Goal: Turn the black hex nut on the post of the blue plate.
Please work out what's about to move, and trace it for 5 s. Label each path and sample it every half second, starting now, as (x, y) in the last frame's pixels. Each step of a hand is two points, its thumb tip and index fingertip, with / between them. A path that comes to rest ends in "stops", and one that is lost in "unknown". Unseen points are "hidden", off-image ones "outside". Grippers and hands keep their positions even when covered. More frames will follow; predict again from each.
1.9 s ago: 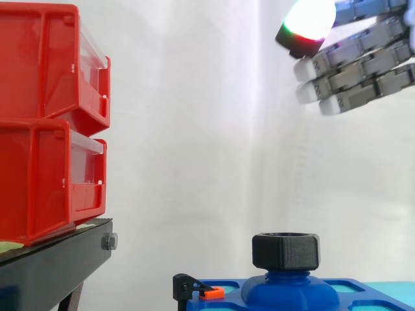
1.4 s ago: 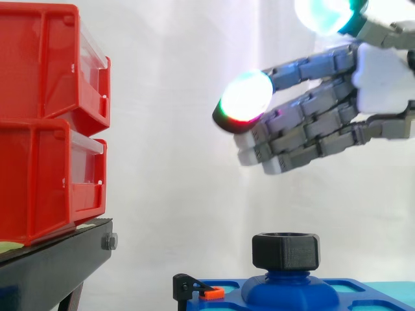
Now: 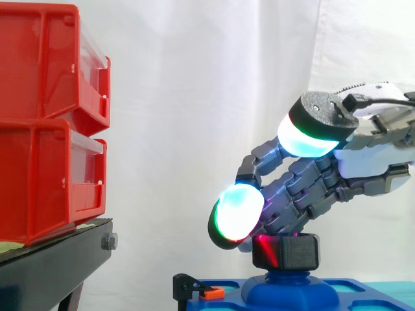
five-fingered robot hand: (292, 141)/(227, 236) (291, 151)/(228, 239) (296, 159)/(231, 242) (302, 169)/(236, 242) (298, 161)/(233, 230) (278, 129)/(211, 198) (281, 137)/(213, 207) (291, 155)/(220, 227) (301, 172)/(227, 246) (309, 190)/(227, 247) (313, 197)/(233, 247)

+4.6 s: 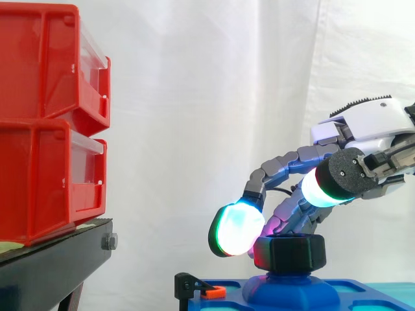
five-fingered robot hand: (311, 193)/(226, 247) (313, 198)/(235, 247) (303, 176)/(231, 235) (296, 163)/(222, 227) (293, 162)/(218, 228) (296, 176)/(221, 242) (300, 188)/(226, 250) (304, 198)/(236, 256) (300, 193)/(240, 252) (286, 170)/(224, 232) (282, 168)/(216, 234)

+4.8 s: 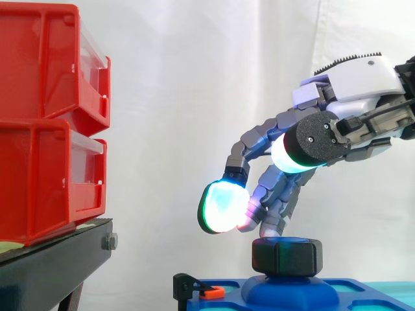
five-fingered robot hand: (280, 158)/(215, 225) (284, 183)/(219, 249) (292, 194)/(226, 256) (298, 201)/(240, 260) (286, 171)/(230, 232) (266, 186)/(214, 246) (266, 189)/(214, 250) (273, 191)/(217, 251) (281, 196)/(222, 254) (287, 200)/(225, 256) (287, 196)/(218, 253)

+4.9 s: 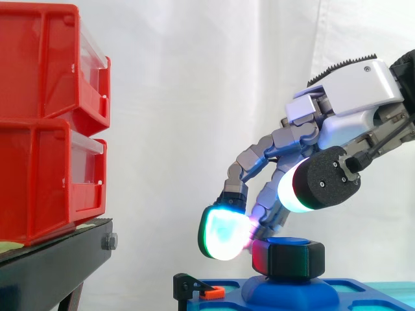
five-fingered robot hand: (285, 195)/(218, 252) (293, 202)/(219, 257) (302, 204)/(224, 256) (311, 205)/(228, 255) (318, 207)/(237, 253) (308, 154)/(231, 209) (278, 100)/(195, 168) (287, 122)/(205, 190) (296, 145)/(216, 211) (300, 162)/(222, 226) (304, 170)/(229, 233)

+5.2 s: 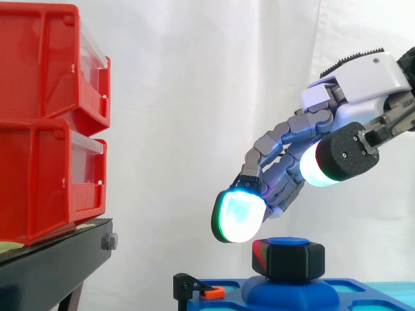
five-fingered robot hand: (307, 172)/(231, 235) (314, 176)/(238, 238) (324, 187)/(248, 244) (310, 150)/(235, 211) (292, 148)/(216, 209) (294, 168)/(219, 232) (303, 179)/(228, 244) (313, 190)/(232, 249) (322, 193)/(248, 251) (300, 182)/(229, 241) (284, 174)/(215, 235)

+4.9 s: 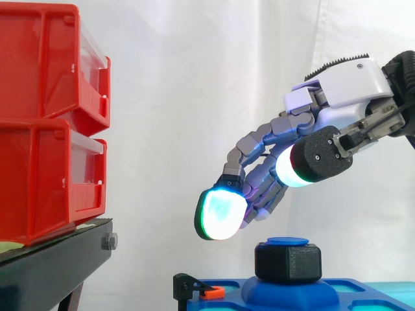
five-fingered robot hand: (283, 172)/(213, 233) (289, 180)/(220, 245) (297, 188)/(229, 251) (302, 190)/(234, 252) (306, 190)/(238, 250) (302, 180)/(236, 239) (287, 156)/(217, 219) (286, 161)/(215, 228) (289, 174)/(221, 240) (293, 181)/(227, 246) (300, 186)/(234, 249)

